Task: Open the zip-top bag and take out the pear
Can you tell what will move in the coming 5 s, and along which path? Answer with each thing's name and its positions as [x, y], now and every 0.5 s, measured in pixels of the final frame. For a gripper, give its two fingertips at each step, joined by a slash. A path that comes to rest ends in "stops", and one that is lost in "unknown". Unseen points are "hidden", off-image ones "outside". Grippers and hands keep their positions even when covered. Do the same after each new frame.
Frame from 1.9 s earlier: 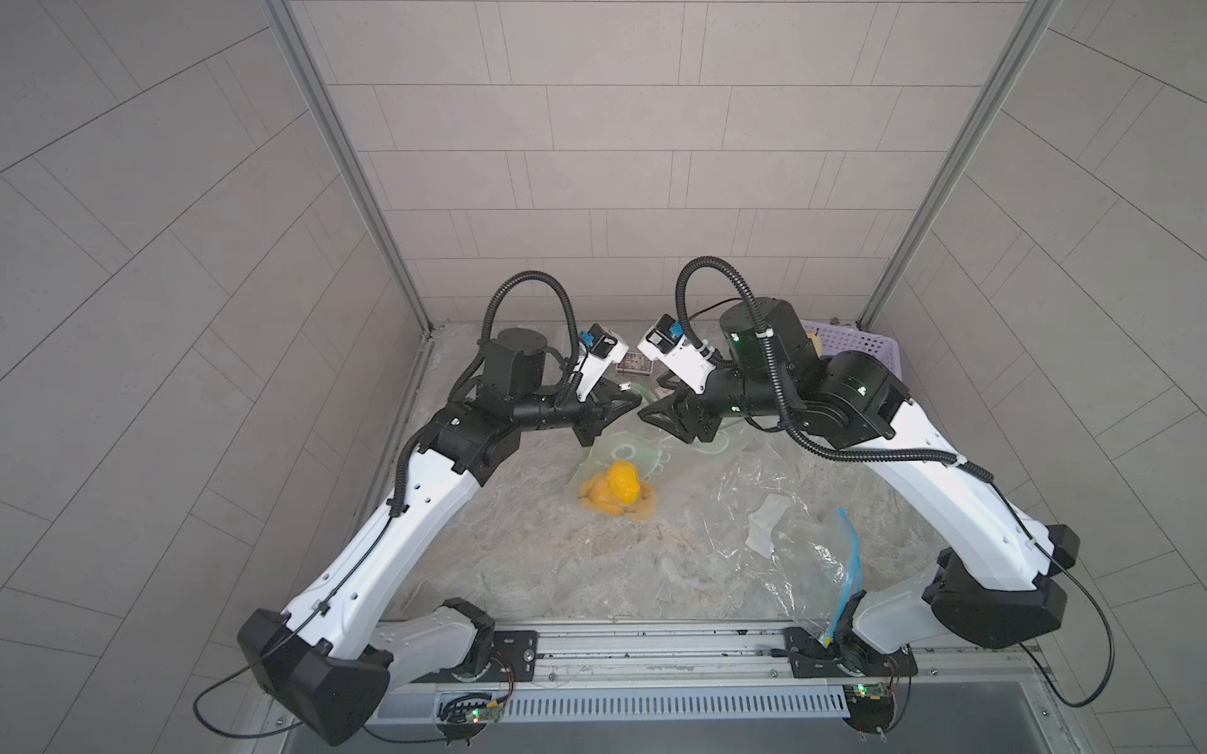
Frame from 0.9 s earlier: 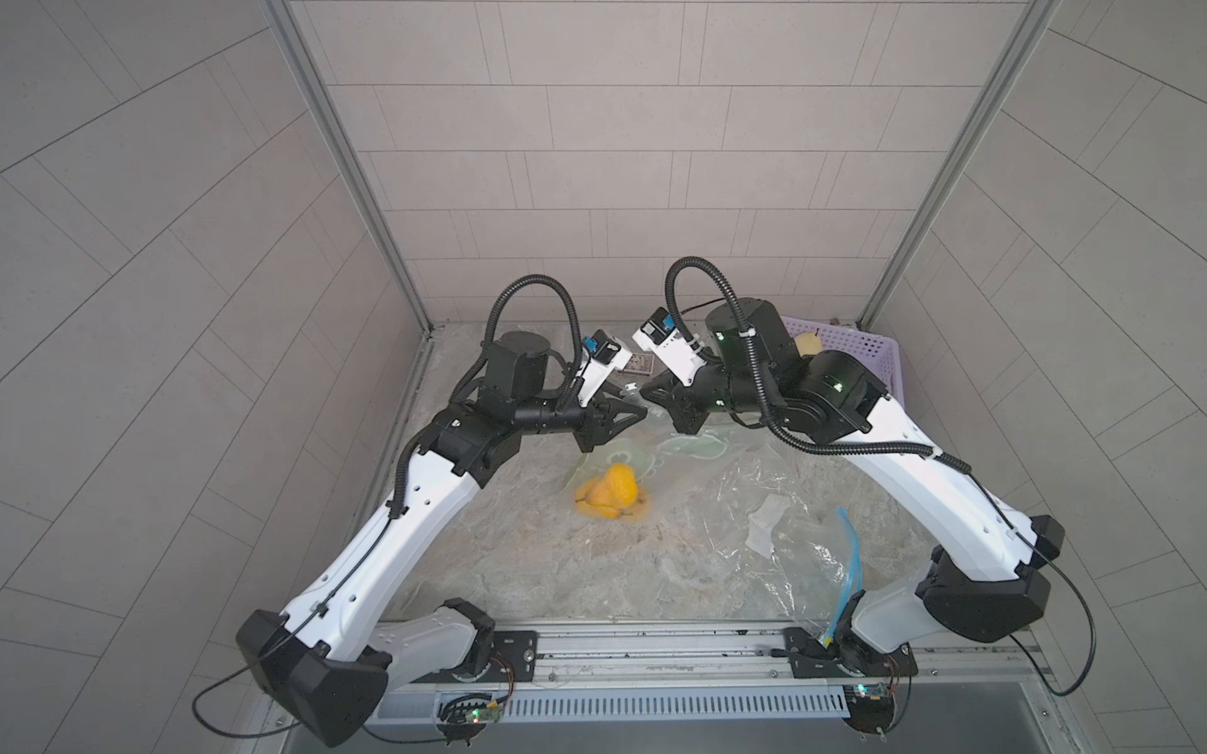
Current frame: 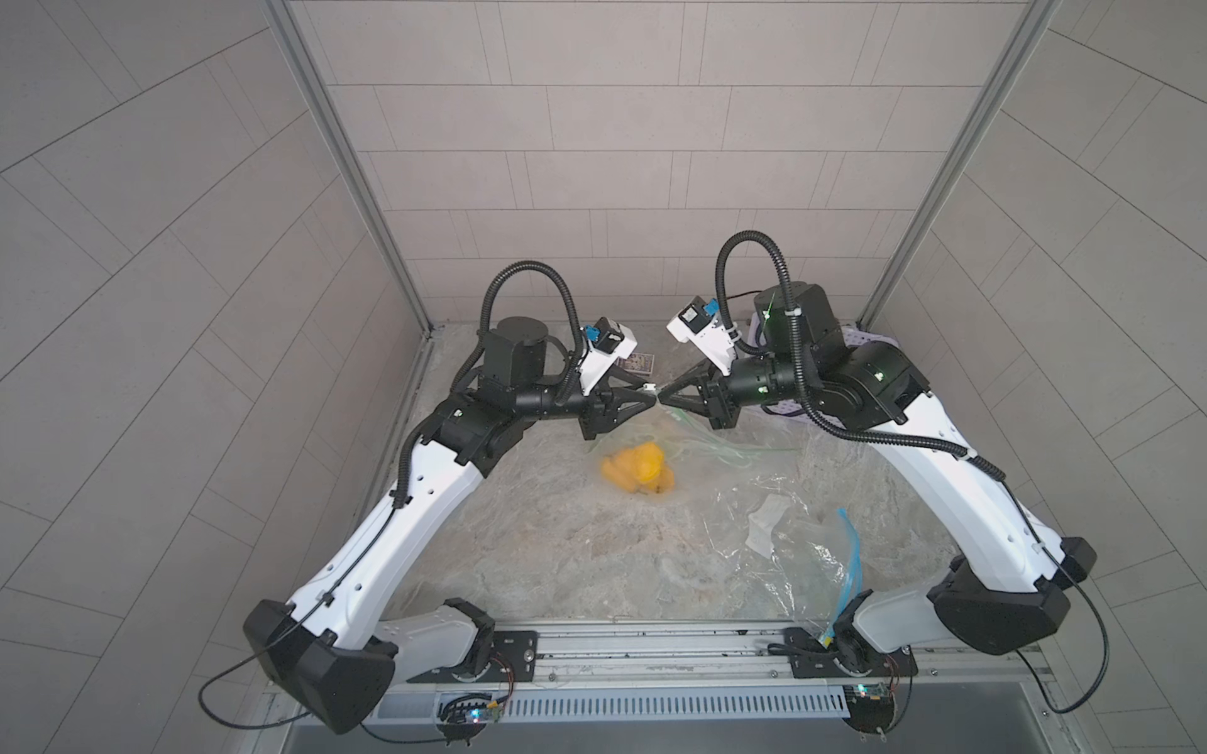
clear zip-top bag with green print: [686, 447] [678, 448] [677, 458] [676, 457] [672, 453] [671, 454] [671, 454] [680, 455] [702, 473] stops
yellow pear: [628, 473] [612, 477] [608, 492] [607, 492] [604, 487] [600, 488] [600, 487] [614, 486] [640, 493] stops
yellow pear: [649, 466] [639, 468] [637, 482] [635, 481] [632, 475] [630, 476] [630, 476] [645, 474] [665, 486] stops

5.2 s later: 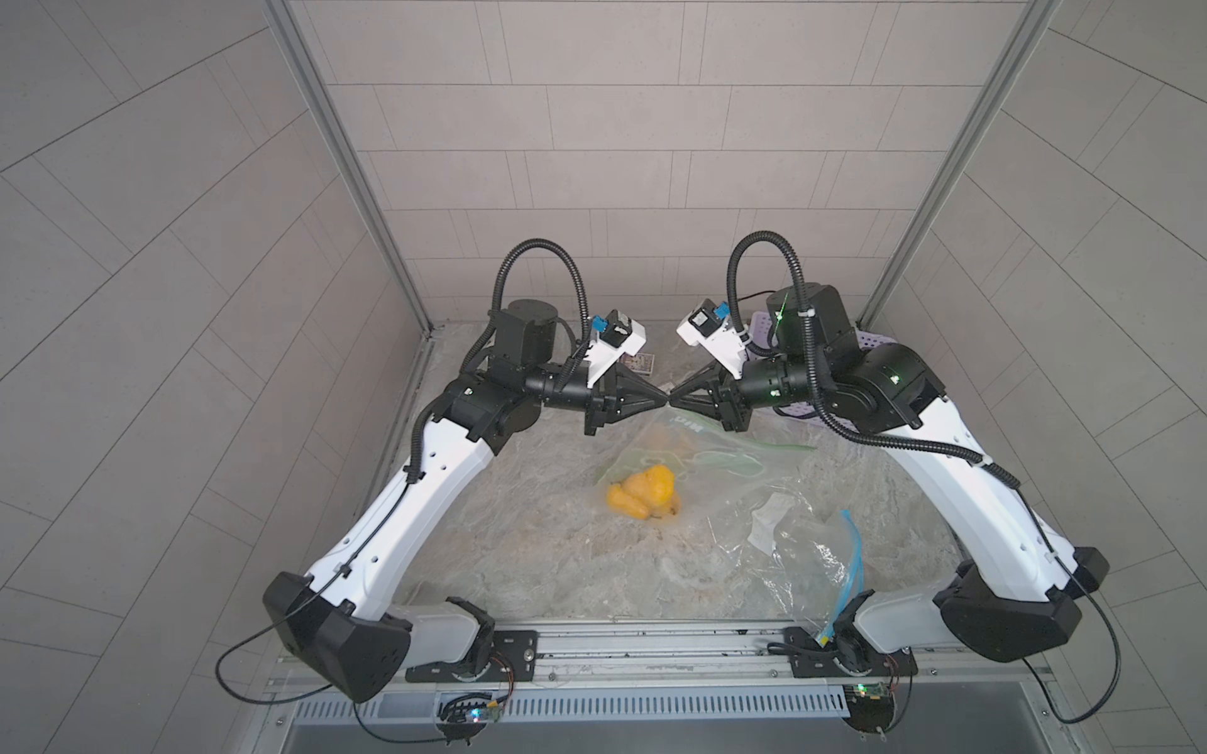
clear zip-top bag with green print: [694, 464] [696, 464] [698, 462] [684, 441] [673, 420] [670, 400] [668, 388] [662, 404] [656, 420] stops
yellow pear: [630, 500] [636, 498] [637, 492] [633, 474] [628, 455] [625, 434] [649, 427] [639, 430] [630, 434] stops
yellow pear: [656, 486] [662, 486] [664, 481] [654, 463] [645, 444] [634, 426] [627, 420] [613, 417] [600, 415] [598, 422] [599, 425]
left gripper: [668, 396]/[668, 402] [668, 396]/[668, 402] [666, 385]/[666, 390] [654, 361]/[654, 367] [644, 340]/[644, 346] [642, 326]/[642, 332] [654, 319]/[654, 325] [668, 349]/[668, 355] [683, 379]/[683, 385] [686, 385]/[686, 390] [689, 396]/[689, 402]
right gripper: [670, 394]/[670, 402] [670, 394]/[670, 402] [675, 390]/[677, 398] [711, 403]/[713, 409] [743, 415]/[745, 421] [754, 415]/[755, 421] [728, 376]/[728, 382] [728, 400]/[728, 406] [728, 424]/[728, 430] [702, 428]/[702, 432] [703, 425]/[705, 431]

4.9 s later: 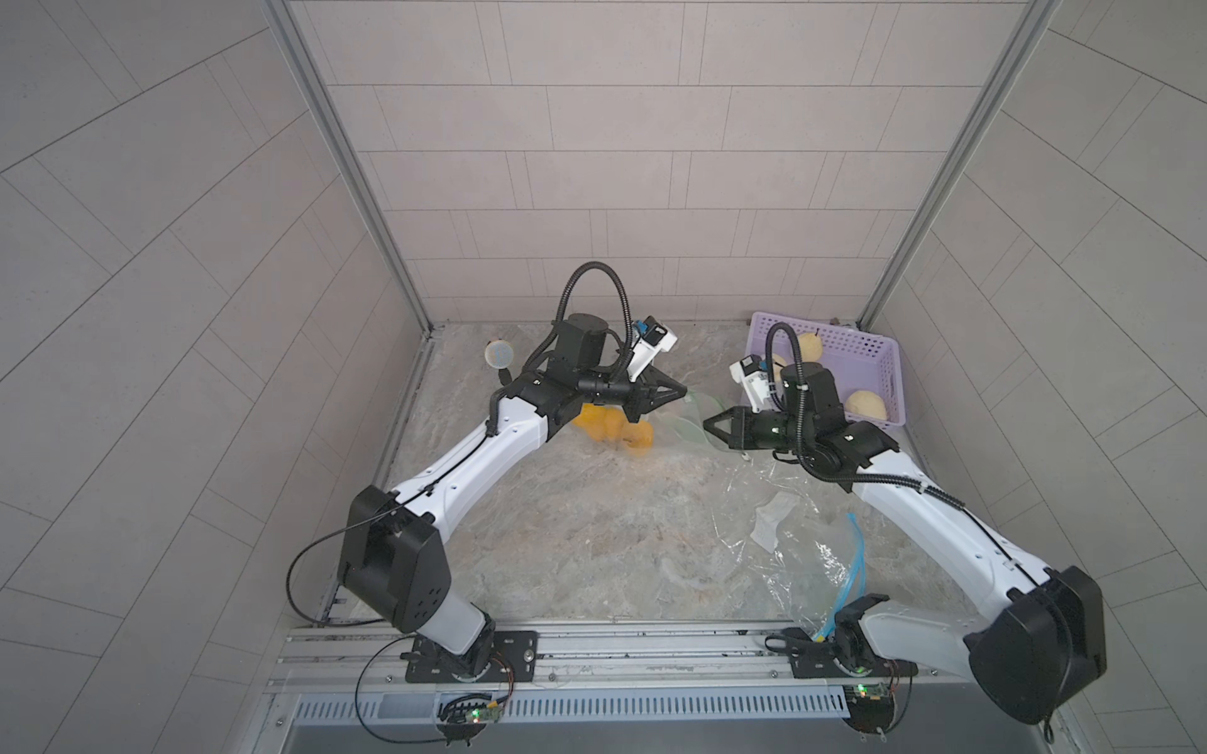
clear zip-top bag with green print: [653, 420] [641, 432] [649, 483] [647, 477] [641, 476] [641, 478] [639, 473] [639, 473] [643, 473] [659, 470] [667, 466]
yellow pear: [634, 432] [615, 439] [641, 456] hidden [629, 453] [631, 454] [634, 449] [634, 449] [636, 450] [649, 456] [653, 458]
yellow pear: [600, 422] [596, 435] hidden hidden [614, 478] [621, 482] [630, 471] [630, 471] [632, 473] [641, 480] [645, 480]
left gripper: [688, 388]/[688, 394] [694, 428]/[694, 434] [700, 543]/[696, 549] [669, 476]/[660, 496] [608, 434]/[604, 466] [606, 454]/[602, 475] [609, 426]/[605, 449] [588, 435]/[586, 462] [603, 437]/[600, 460] [617, 433]/[612, 452] [626, 424]/[620, 438]
right gripper: [703, 422]/[703, 428] [703, 434]/[709, 443] [713, 460]/[713, 469] [703, 473]/[705, 481] [689, 482]/[692, 490] [678, 486]/[681, 495] [677, 479]/[679, 486] [679, 481]/[681, 488] [680, 481]/[682, 489] [683, 474]/[688, 484] [687, 475]/[695, 490]

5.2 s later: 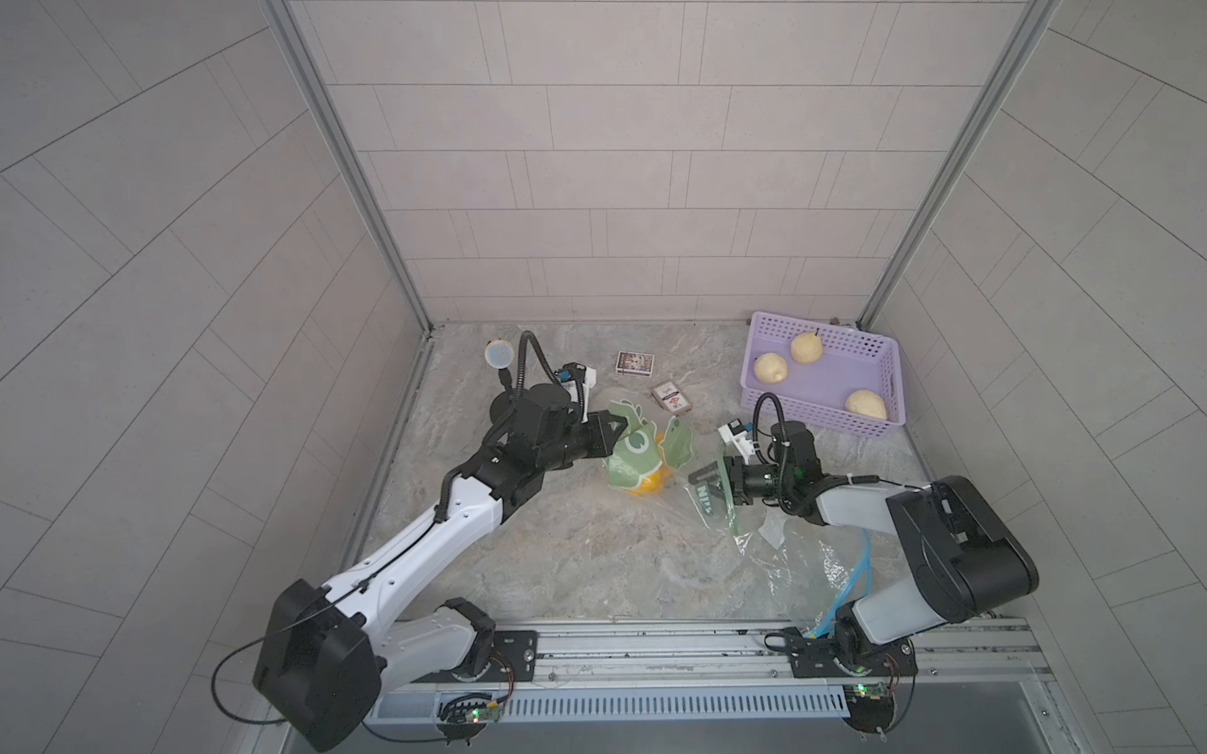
clear zip-top bag with green print: [668, 464] [666, 484] [665, 499] [669, 499] stops
yellow pear: [653, 458] [656, 475] [658, 488] hidden hidden [688, 486] [688, 485] [691, 488] [706, 479] [741, 453] [809, 404]
yellow pear: [645, 479] [649, 497] [653, 512] [658, 516] stops
left gripper: [628, 418]/[622, 432] [621, 430]/[614, 452] [620, 442]/[612, 470] [645, 455]/[637, 481] [671, 468]/[662, 491] [681, 467]/[671, 491] [682, 451]/[673, 475] [686, 454]/[677, 476] [682, 456]/[673, 478] [674, 443]/[667, 465] [672, 429]/[665, 448]
right gripper: [688, 477]/[698, 496] [688, 487]/[700, 505] [688, 495]/[702, 512] [689, 492]/[704, 510] [690, 489]/[706, 508] [691, 481]/[709, 503] [692, 476]/[711, 500] [688, 472]/[709, 497] [695, 461]/[712, 486] [727, 438]/[738, 463] [803, 381]/[822, 413]

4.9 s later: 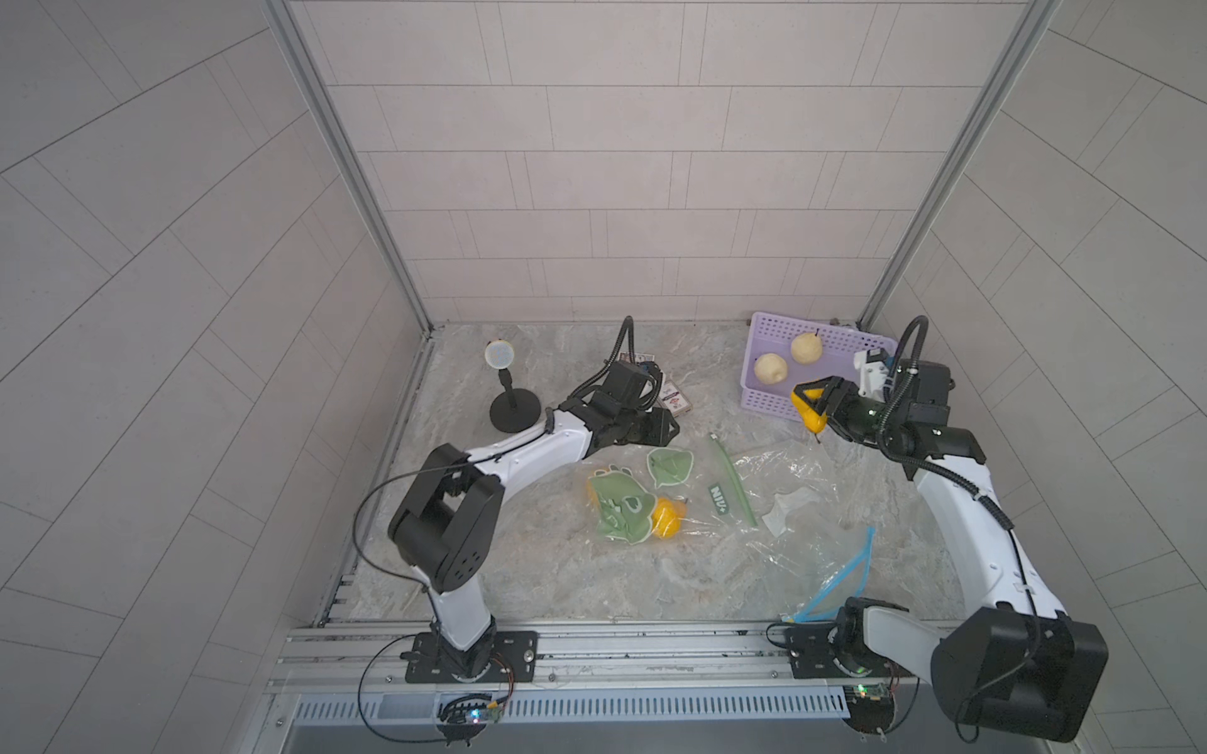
clear zip-top bag with green print: [671, 490] [675, 490] [678, 490] [679, 492] [669, 502] [658, 513] [649, 519] [639, 524] [630, 527] stops
yellow pear: [809, 409] [807, 383] [809, 389] stops
yellow pear: [666, 516] [666, 516] [671, 516] [673, 518] [664, 526] [654, 534] [644, 542] [636, 549] [634, 555] [626, 556] [621, 556]
clear zip-top bag with blue zipper: [798, 532] [798, 532] [798, 532] [797, 534] [793, 546] [789, 557] stops
left gripper: [679, 422]/[673, 441] [645, 454]/[632, 477] [628, 476]/[618, 498] [615, 492]/[607, 514] [615, 484]/[604, 508] [615, 475]/[602, 503] [619, 501]/[609, 524] [623, 523]/[615, 542] [624, 525]/[616, 546] [624, 506]/[614, 532] [607, 533]/[598, 558]
right gripper: [798, 388]/[815, 420] [824, 352]/[851, 383] [777, 411]/[794, 433] [736, 463]/[746, 478] [719, 486]/[731, 503] [703, 510]/[716, 528] [690, 522]/[701, 542] [676, 532]/[686, 552] [658, 543]/[669, 560] [647, 542]/[660, 560] [643, 541]/[656, 558]

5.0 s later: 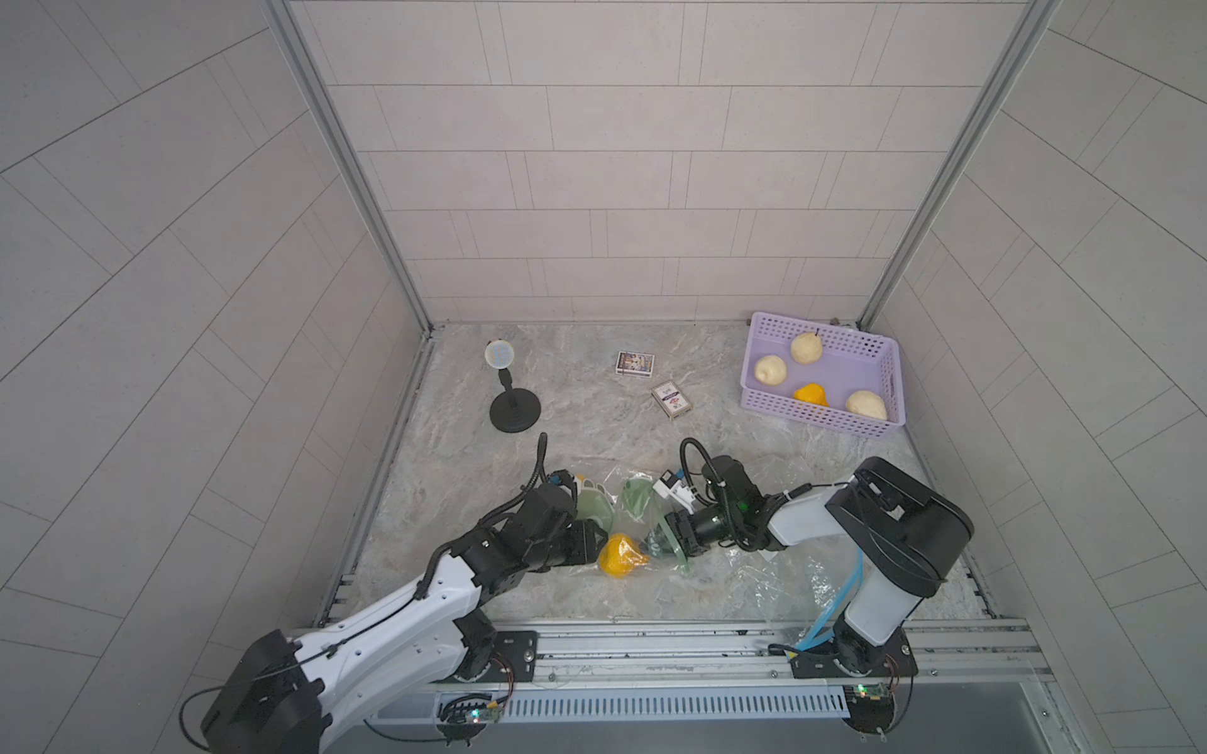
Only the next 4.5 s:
yellow pear: [621, 556] [634, 554] [636, 556] [636, 559] [648, 544] [661, 528] stops
left gripper: [607, 533]/[598, 558] [617, 539]/[607, 558] [621, 537]/[611, 556] [622, 536]/[613, 555] [619, 532]/[610, 550] [617, 526]/[608, 546] [617, 520]/[610, 541] [620, 521]/[612, 541] [626, 520]/[619, 538] [636, 515]/[628, 534]
right gripper: [643, 541]/[656, 558] [641, 541]/[654, 558] [639, 543]/[654, 558] [636, 546]/[648, 563] [671, 521]/[679, 533] [711, 492]/[715, 499] [722, 495]/[725, 503] [691, 526]/[697, 538] [670, 516]/[678, 535] [654, 510]/[665, 534]

